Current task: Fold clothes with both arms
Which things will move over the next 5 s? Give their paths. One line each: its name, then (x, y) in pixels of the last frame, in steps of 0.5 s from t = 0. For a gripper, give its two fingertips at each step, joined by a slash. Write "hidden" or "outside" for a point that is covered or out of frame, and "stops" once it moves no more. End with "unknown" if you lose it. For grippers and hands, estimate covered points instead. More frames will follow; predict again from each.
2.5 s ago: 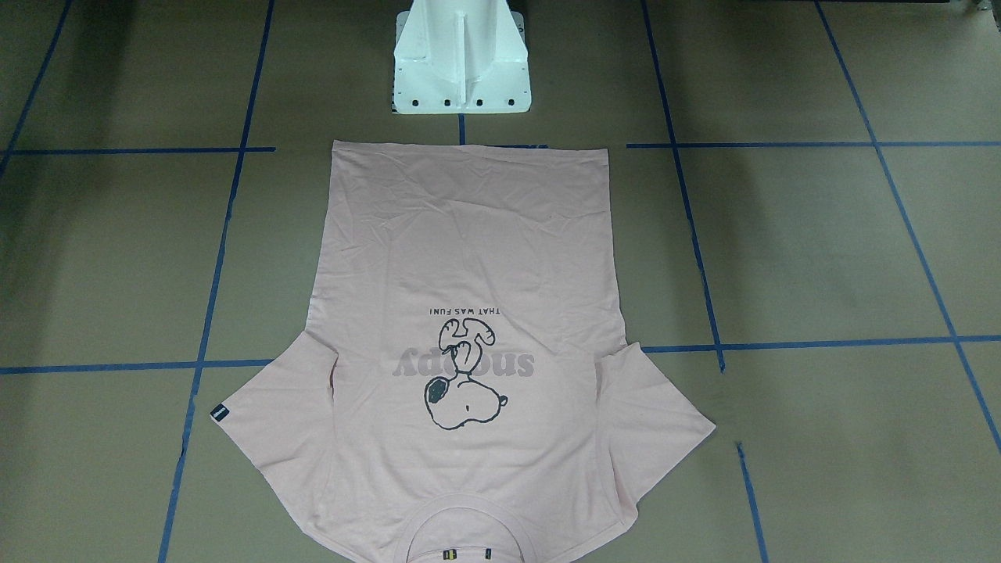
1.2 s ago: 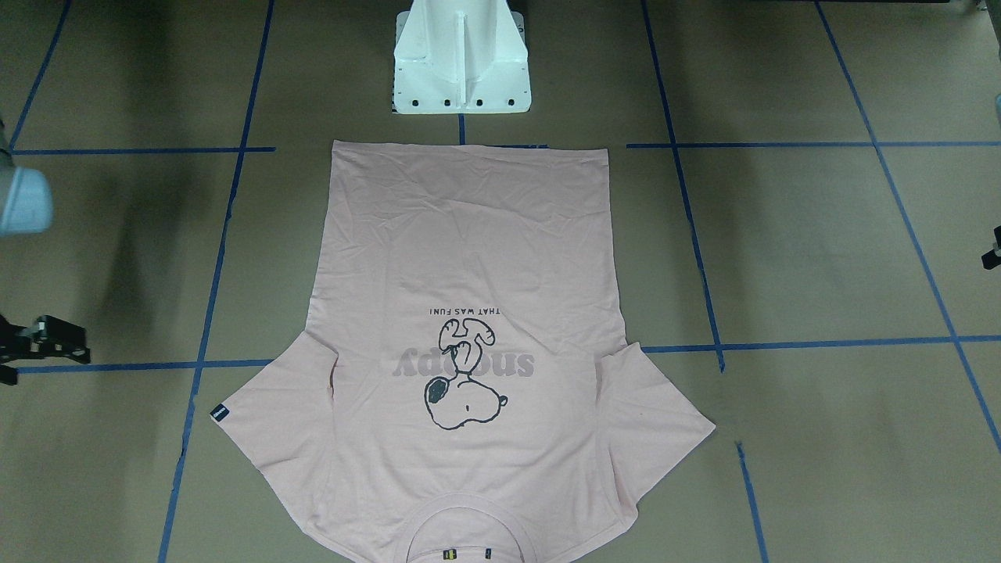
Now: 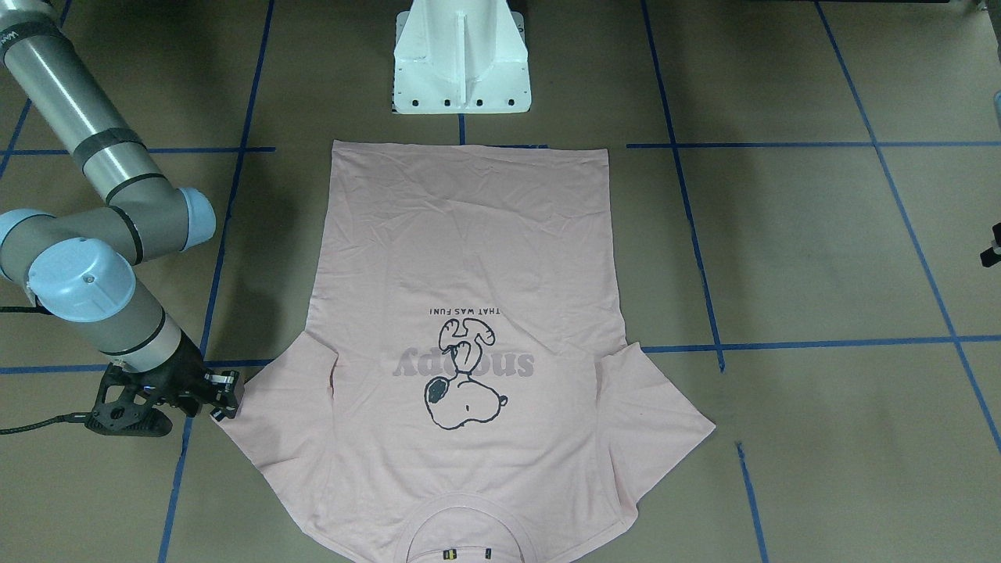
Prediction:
robot's left gripper: outside/(985, 264) outside/(986, 264) outside/(986, 264) outside/(986, 263) outside/(986, 263) outside/(984, 262) outside/(981, 260) outside/(942, 277) (824, 349)/(771, 330) (755, 399)/(707, 386) (731, 415)/(692, 407)
robot's right gripper: (235, 413)/(195, 412) (223, 412)/(220, 412) (254, 419)/(253, 419) (341, 430)/(339, 430) (383, 435)/(343, 433) (402, 429)/(339, 429) (400, 419)/(338, 423) (302, 417)/(241, 421) (141, 409)/(82, 417) (94, 397)/(35, 406) (89, 390)/(30, 400)

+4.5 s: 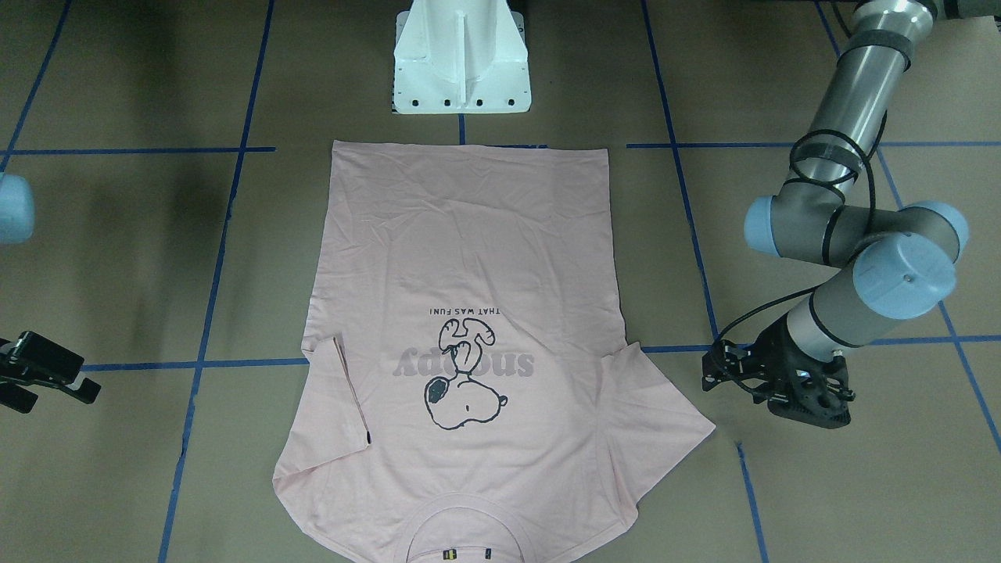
robot's left gripper: (752, 400)/(706, 387) (731, 416)/(692, 408) (729, 418)/(693, 411) (726, 420)/(692, 414) (722, 425)/(689, 418) (715, 427)/(690, 422) (680, 425)/(679, 425) (592, 418)/(591, 418) (564, 438)/(562, 437) (571, 404)/(530, 397) (621, 343)/(579, 332)
robot's right gripper: (94, 397)/(35, 406) (89, 389)/(30, 399) (89, 387)/(30, 397) (89, 387)/(30, 397) (89, 387)/(30, 398) (89, 388)/(29, 398) (94, 393)/(33, 403) (92, 399)/(29, 411) (105, 403)/(40, 416) (175, 382)/(115, 392) (335, 281)/(289, 281)

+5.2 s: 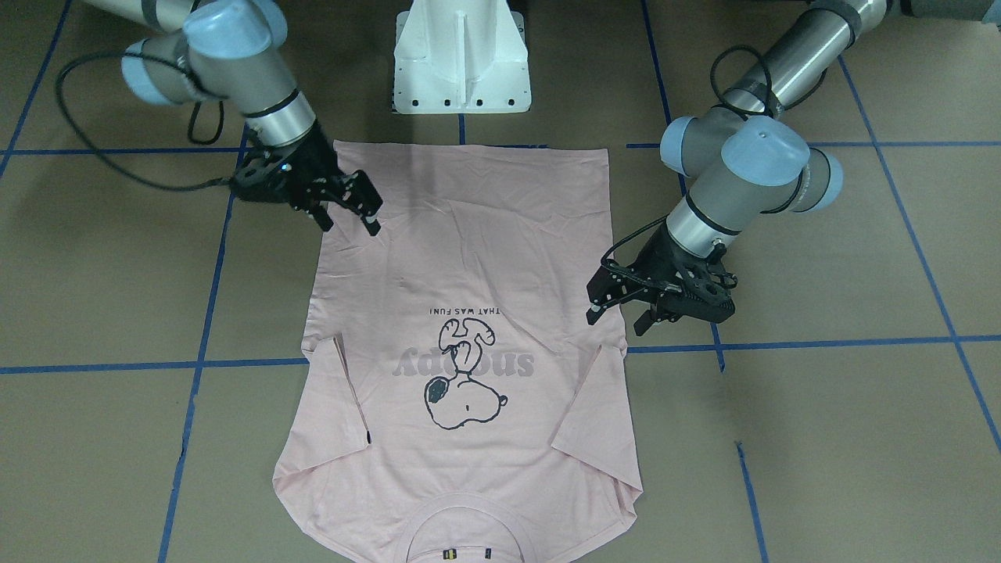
robot's left gripper: (634, 334)/(590, 323) (648, 326)/(602, 315) (640, 301)/(596, 290) (642, 298)/(597, 287) (644, 298)/(600, 288) (645, 294)/(601, 285) (607, 202)/(568, 202) (607, 144)/(574, 151) (610, 144)/(580, 152) (610, 150)/(587, 157) (594, 151)/(593, 151)
robot's right gripper: (376, 232)/(333, 228) (371, 161)/(339, 154) (358, 148)/(328, 139) (355, 148)/(331, 140) (350, 150)/(331, 144) (343, 147)/(342, 147) stops

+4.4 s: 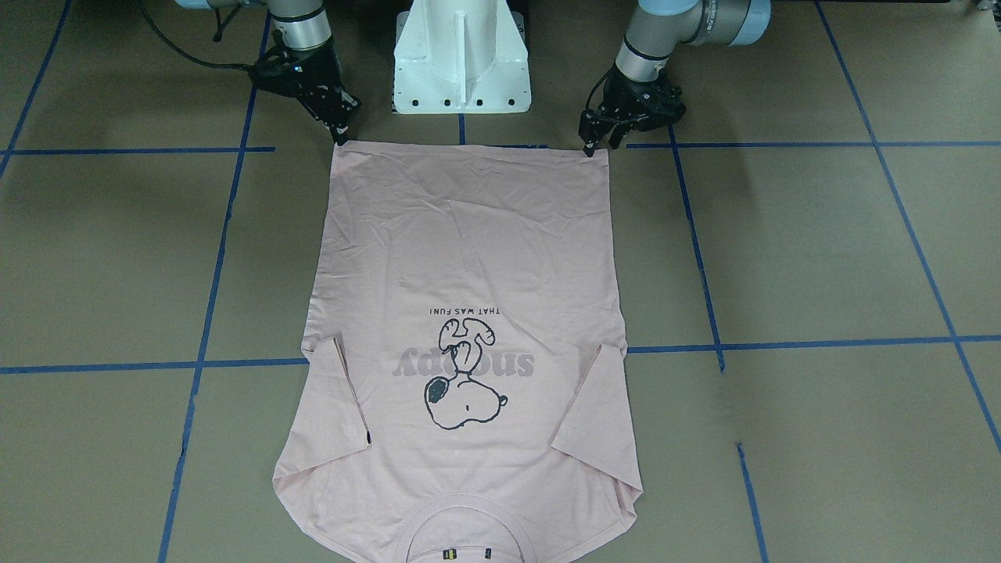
pink Snoopy T-shirt: (465, 368) (459, 354) (453, 340) (449, 333) (451, 347) (453, 361) (454, 369) stops
robot's left gripper: (610, 150)/(587, 157) (596, 153)/(595, 153) (582, 123)/(581, 123) (574, 74)/(574, 75) (574, 180)/(573, 180) (610, 311)/(610, 311) (630, 359)/(629, 359) (634, 396)/(633, 396) (631, 404)/(621, 407) stops
robot's right gripper: (342, 145)/(342, 145) (342, 145)/(342, 144) (310, 123)/(310, 123) (289, 109)/(289, 108) (315, 236)/(314, 236) (285, 366)/(284, 366) (273, 420)/(272, 419) (285, 439)/(282, 438) (288, 448)/(280, 446) (299, 412)/(285, 408) (320, 298)/(298, 293)

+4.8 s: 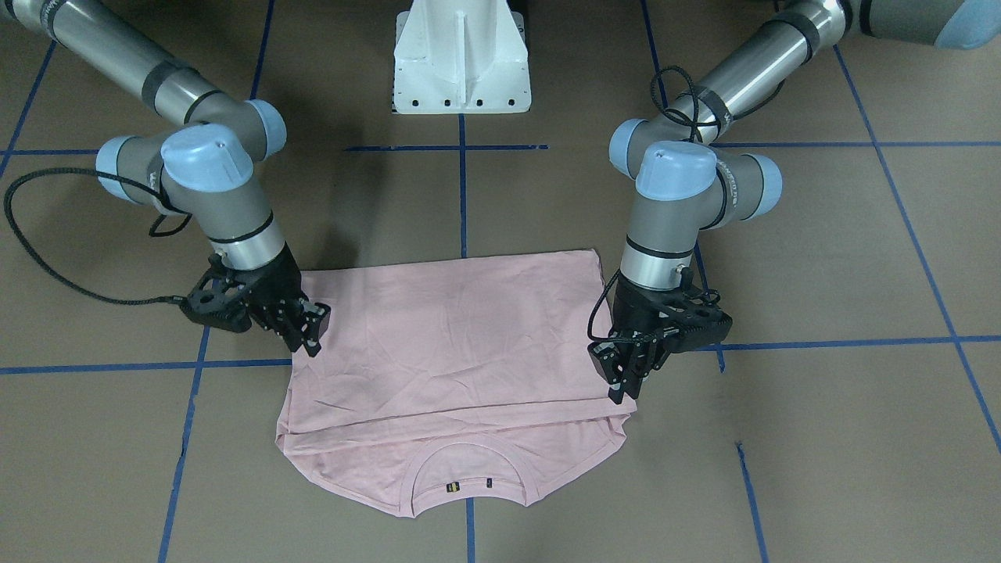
pink Snoopy T-shirt: (455, 375) (455, 375) (455, 375) (451, 372) (443, 365) (432, 353) (379, 252) (375, 236) (373, 223) stops
robot's left gripper: (630, 398)/(615, 402) (633, 396)/(617, 401) (635, 396)/(619, 401) (636, 395)/(620, 400) (638, 395)/(621, 400) (632, 389)/(616, 394) (606, 352)/(590, 355) (581, 293)/(564, 296) (558, 199)/(536, 204) (549, 189)/(525, 195) (544, 193)/(521, 199)
robot's right gripper: (318, 336)/(300, 332) (320, 271)/(296, 266) (317, 272)/(293, 266) (306, 274)/(300, 272) (300, 272)/(300, 272) (290, 199)/(290, 199) (313, 90)/(313, 90) (328, 61)/(316, 61) (298, 142)/(258, 140) (281, 221)/(238, 216) (277, 234)/(233, 228)

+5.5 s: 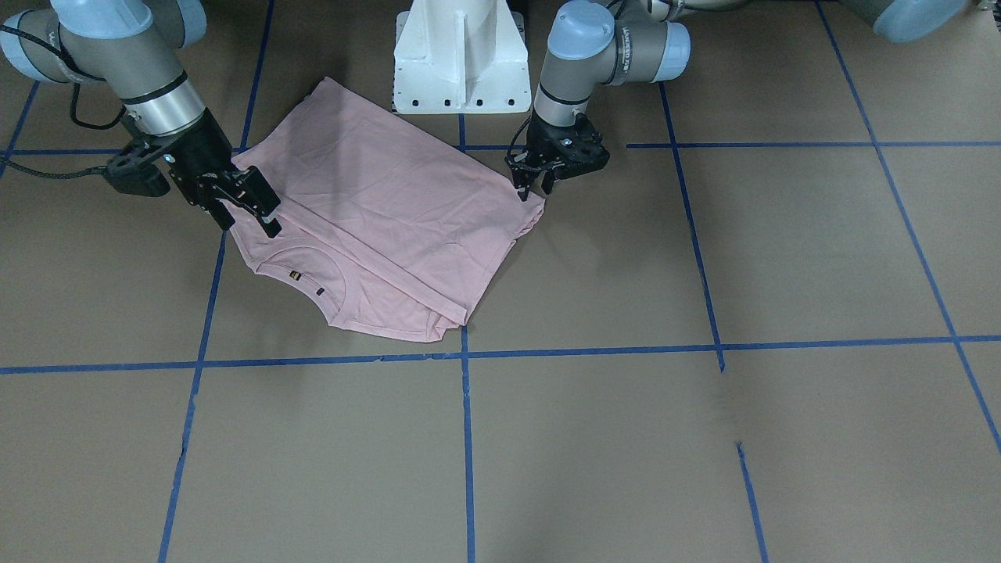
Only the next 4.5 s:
pink Snoopy T-shirt: (372, 221) (380, 224) (389, 227) (411, 253) (446, 300) (460, 319) stops
robot's left gripper: (543, 196)/(523, 201) (536, 204)/(534, 204) (552, 234)/(552, 235) (576, 364)/(576, 364) (573, 437)/(558, 442) (585, 374)/(560, 377) (588, 363)/(563, 365) stops
robot's right gripper: (273, 236)/(230, 229) (270, 236)/(227, 229) (271, 235)/(228, 228) (278, 228)/(236, 222) (328, 212)/(285, 211) (402, 197)/(363, 192) (419, 195)/(389, 188) stops

